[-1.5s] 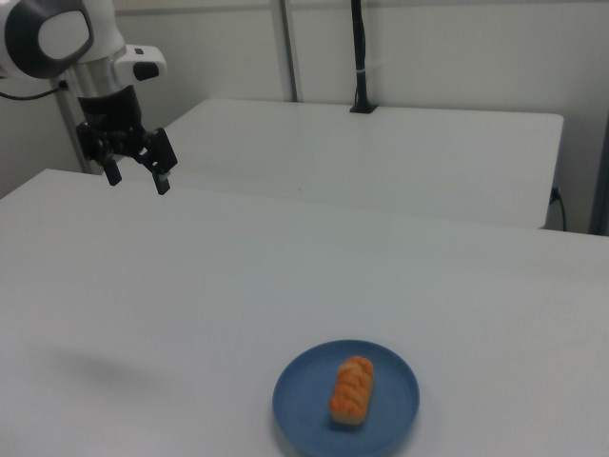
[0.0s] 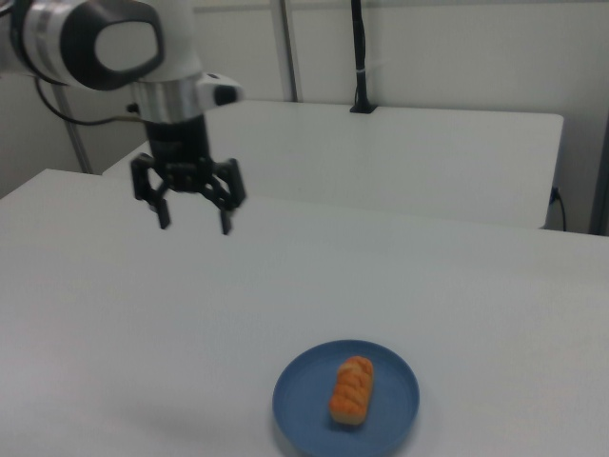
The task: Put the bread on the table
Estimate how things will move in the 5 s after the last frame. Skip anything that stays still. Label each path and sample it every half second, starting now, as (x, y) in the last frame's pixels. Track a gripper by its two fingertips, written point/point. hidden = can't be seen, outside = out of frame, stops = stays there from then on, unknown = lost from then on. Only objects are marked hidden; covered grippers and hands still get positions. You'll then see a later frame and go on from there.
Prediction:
golden bread loaf: (352, 390) (352, 390) (352, 390) (352, 390) (346, 387) (318, 373) (229, 330) (192, 337) (164, 346) (163, 345) (161, 343)
gripper: (228, 231)/(172, 227) (323, 295)/(268, 288) (365, 353)/(311, 345) (378, 382)/(325, 377) (370, 400)/(340, 397) (348, 383)/(325, 380) (252, 340)/(227, 336) (178, 338)/(154, 334) (183, 353)/(160, 350) (186, 344)/(149, 338) (182, 293)/(140, 285)

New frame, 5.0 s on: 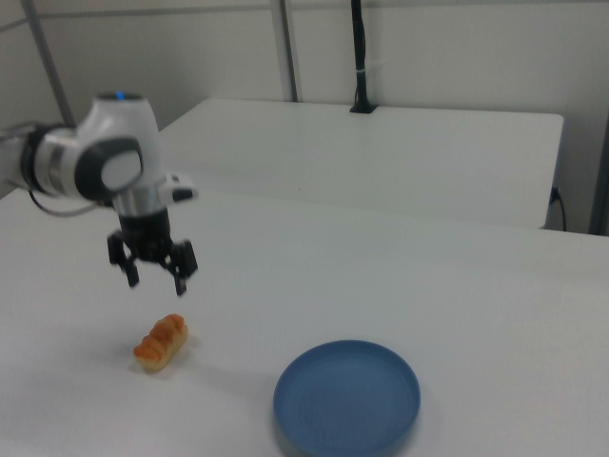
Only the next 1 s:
gripper: (183, 293)/(140, 285) (143, 207)/(103, 194) (136, 191)/(99, 176)

